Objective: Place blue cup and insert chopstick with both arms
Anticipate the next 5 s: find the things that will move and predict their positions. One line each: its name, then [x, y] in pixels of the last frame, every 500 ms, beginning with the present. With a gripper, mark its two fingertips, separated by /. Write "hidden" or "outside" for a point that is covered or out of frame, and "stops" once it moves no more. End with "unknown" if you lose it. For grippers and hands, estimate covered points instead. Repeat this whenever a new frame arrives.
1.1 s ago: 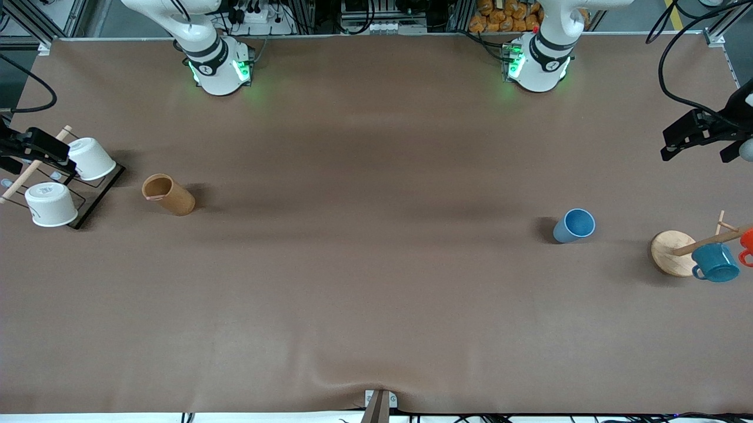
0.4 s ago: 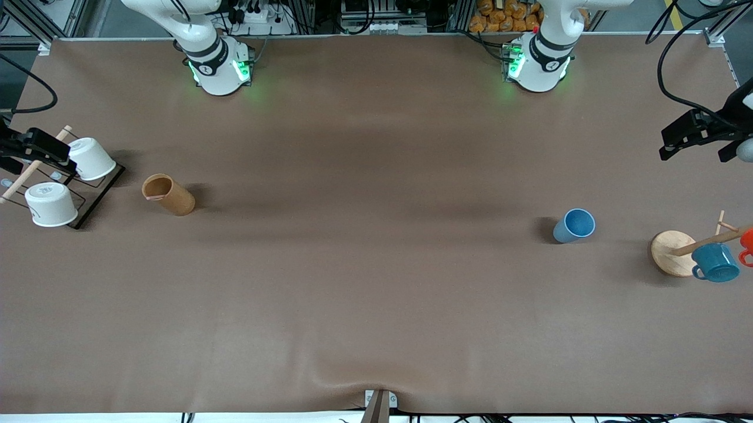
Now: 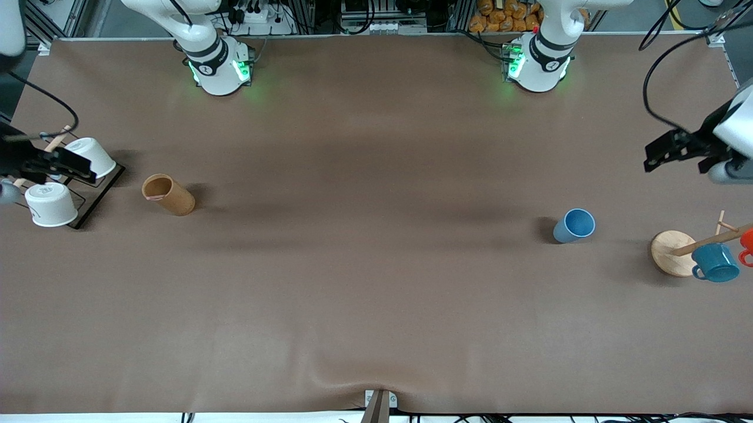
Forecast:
blue cup: [574, 226] [574, 226] [574, 226] [574, 226] [574, 226] [574, 226] [573, 225] [571, 223] [540, 219] [460, 205] [399, 199]
robot's left gripper: [647, 169]/[697, 170] [619, 199]/[663, 199] [595, 217]/[634, 217] [580, 230]/[616, 230] [576, 233]/[611, 235] [574, 226]/[608, 228] [580, 221]/[606, 223] [583, 223]/[589, 224] [555, 220]/[557, 220] [471, 200]/[472, 200] [405, 194]/[406, 193]
robot's right gripper: [49, 181]/[95, 180] [77, 201]/[121, 199] [95, 205]/[137, 203] [112, 208]/[150, 210] [128, 207]/[157, 208] [139, 202]/[163, 202] [144, 201]/[161, 201] [147, 201]/[157, 201] stops

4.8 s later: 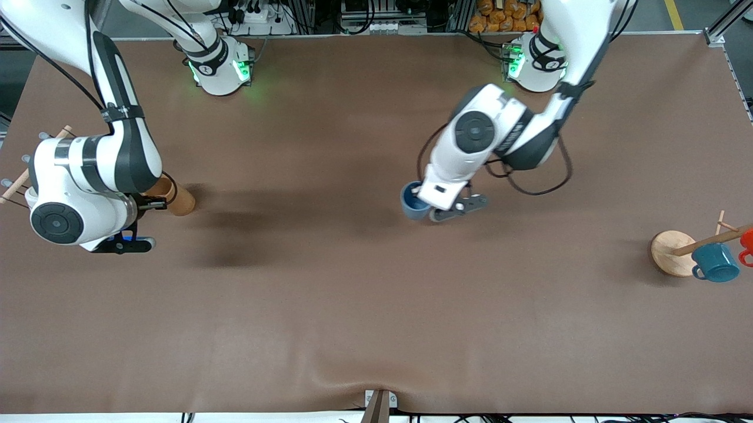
blue cup: [416, 201] [379, 198] [369, 195] stops
pink chopstick: [160, 197] [160, 197] [159, 197] [158, 195] [164, 191] [199, 185] [267, 175] [333, 169] [355, 175] [357, 186] [359, 197]
robot's left gripper: [427, 196]/[429, 196] [391, 192]/[392, 192] [379, 188]/[380, 187] [378, 190]/[380, 189] [371, 197]/[386, 190] [394, 206]/[428, 191] [482, 207]/[523, 196] [547, 200]/[592, 192] [584, 188]/[633, 183] [595, 183]/[644, 180] [606, 169]/[656, 166]
robot's right gripper: [150, 199]/[154, 199] [147, 198]/[151, 198] [139, 198]/[143, 198] [130, 196]/[134, 196] [135, 192]/[140, 192] [177, 185]/[181, 185] [240, 169]/[244, 170] [321, 157]/[325, 159] [337, 160]/[341, 162] [345, 165]/[348, 168] [351, 165]/[362, 173]

